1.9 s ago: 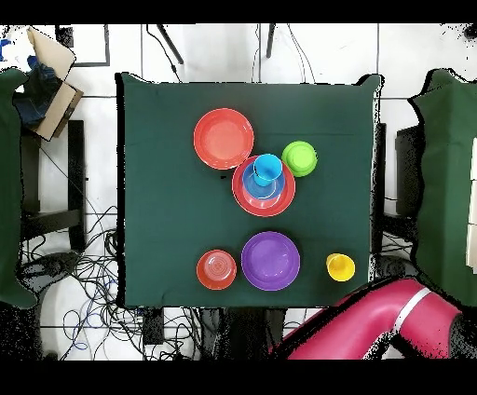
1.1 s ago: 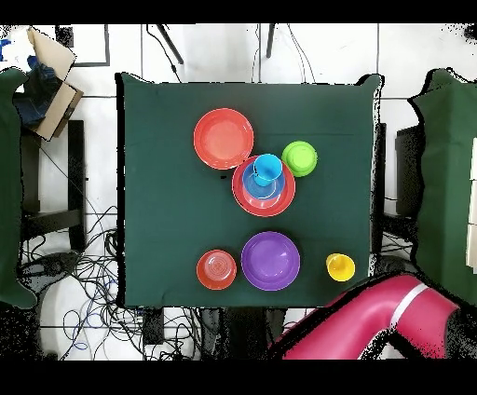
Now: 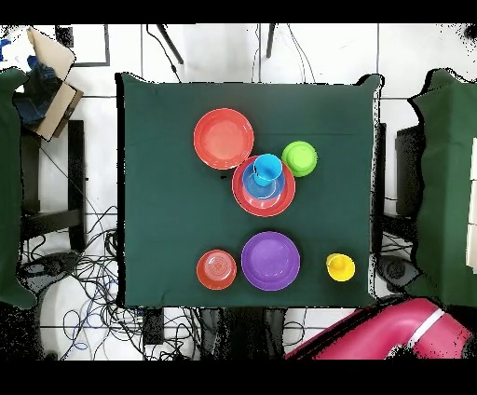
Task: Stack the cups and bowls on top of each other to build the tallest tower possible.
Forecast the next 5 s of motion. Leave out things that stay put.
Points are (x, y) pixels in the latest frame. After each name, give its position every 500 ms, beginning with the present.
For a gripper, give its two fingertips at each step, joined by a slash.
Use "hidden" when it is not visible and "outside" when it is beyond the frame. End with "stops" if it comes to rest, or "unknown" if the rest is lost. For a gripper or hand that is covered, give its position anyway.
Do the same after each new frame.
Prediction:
gripper: (317, 391)/(330, 391) (312, 386)/(324, 387) (310, 378)/(321, 379) (310, 374)/(321, 375) (311, 373)/(322, 373) (315, 368)/(326, 367) (321, 365)/(332, 363) (323, 363)/(334, 361) (324, 363)/(334, 361) (324, 366)/(335, 363) (329, 366)/(340, 363)

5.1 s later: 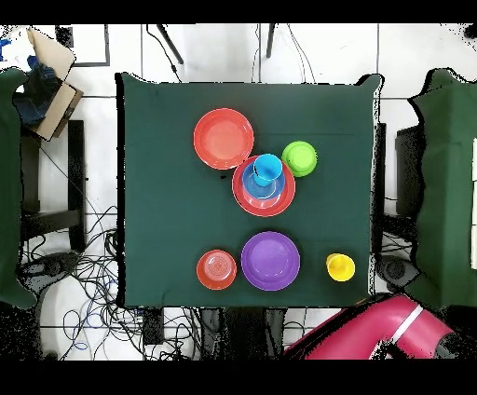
gripper: (330, 366)/(341, 362) (340, 363)/(351, 359) (338, 366)/(349, 363) (337, 365)/(348, 362) (339, 359)/(351, 356) (343, 349)/(356, 347) (344, 346)/(357, 345) (342, 350)/(355, 350) (337, 347)/(350, 347) (337, 337)/(350, 336) (336, 329)/(348, 327)

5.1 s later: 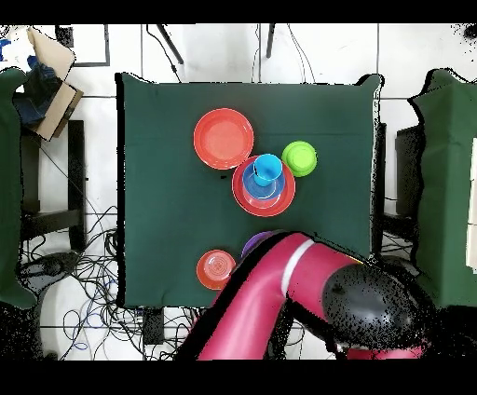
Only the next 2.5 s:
gripper: (335, 328)/(348, 327) (336, 318)/(349, 317) (339, 314)/(352, 316) (333, 317)/(344, 321) (321, 317)/(332, 320) (322, 319)/(334, 322)

